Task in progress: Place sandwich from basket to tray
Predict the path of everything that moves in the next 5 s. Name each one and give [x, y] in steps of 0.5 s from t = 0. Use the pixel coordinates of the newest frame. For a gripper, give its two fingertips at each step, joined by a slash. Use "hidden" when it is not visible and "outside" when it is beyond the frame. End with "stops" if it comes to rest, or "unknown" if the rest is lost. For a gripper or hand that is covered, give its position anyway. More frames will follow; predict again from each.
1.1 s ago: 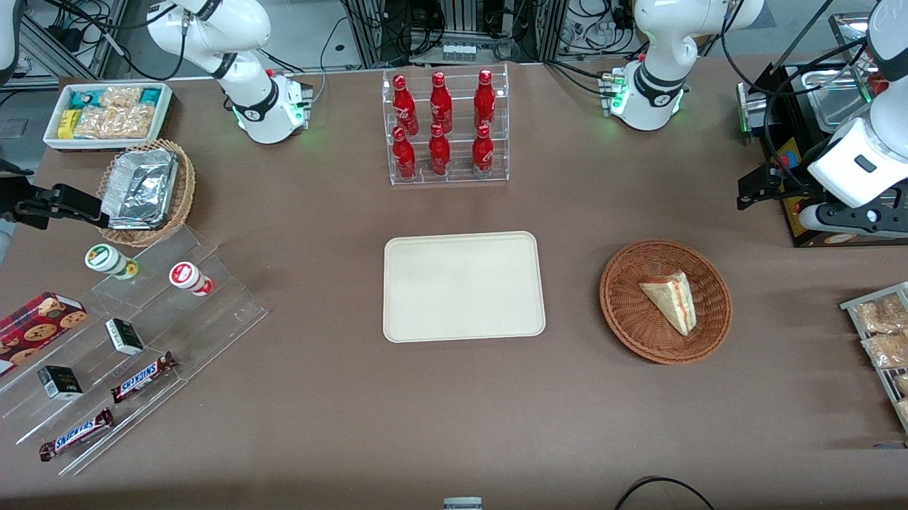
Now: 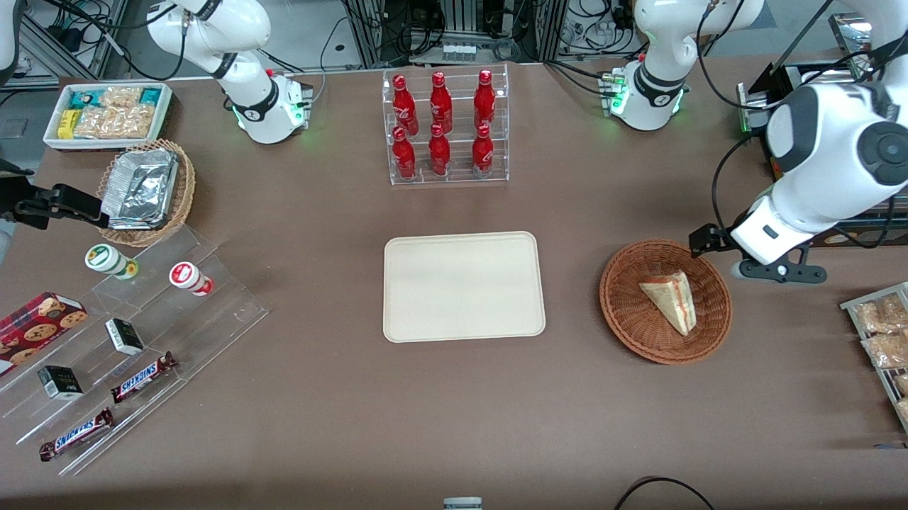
triangular sandwich: [671, 302] [671, 302] [671, 302] [671, 302] [671, 302] [671, 302] [672, 302] [668, 304] [643, 300] [607, 299] [543, 301]
gripper: [696, 253]/[743, 257] [680, 267]/[723, 270] [678, 281]/[716, 270] [668, 286]/[698, 265] [662, 287]/[692, 266] [660, 295]/[689, 274] [662, 296]/[683, 280] [672, 292]/[680, 286] [677, 290]/[683, 286] [610, 284]/[617, 282] [542, 281]/[548, 280]

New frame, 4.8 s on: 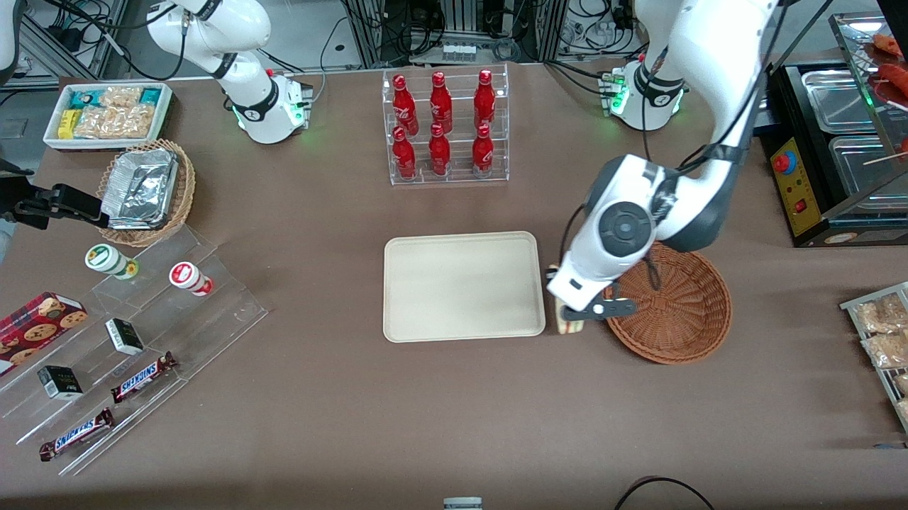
triangular sandwich: [565, 302] [504, 299] [471, 300] [457, 297] [460, 288] stops
gripper: [564, 283]/[571, 282] [504, 279]/[510, 278] [464, 284]/[470, 282] [454, 281]/[460, 280] [454, 271]/[459, 269] [458, 278]/[469, 273] [438, 284]/[475, 270] [482, 285]/[526, 270] [576, 287]/[625, 279] [653, 277]/[705, 275] [705, 230]/[760, 238]

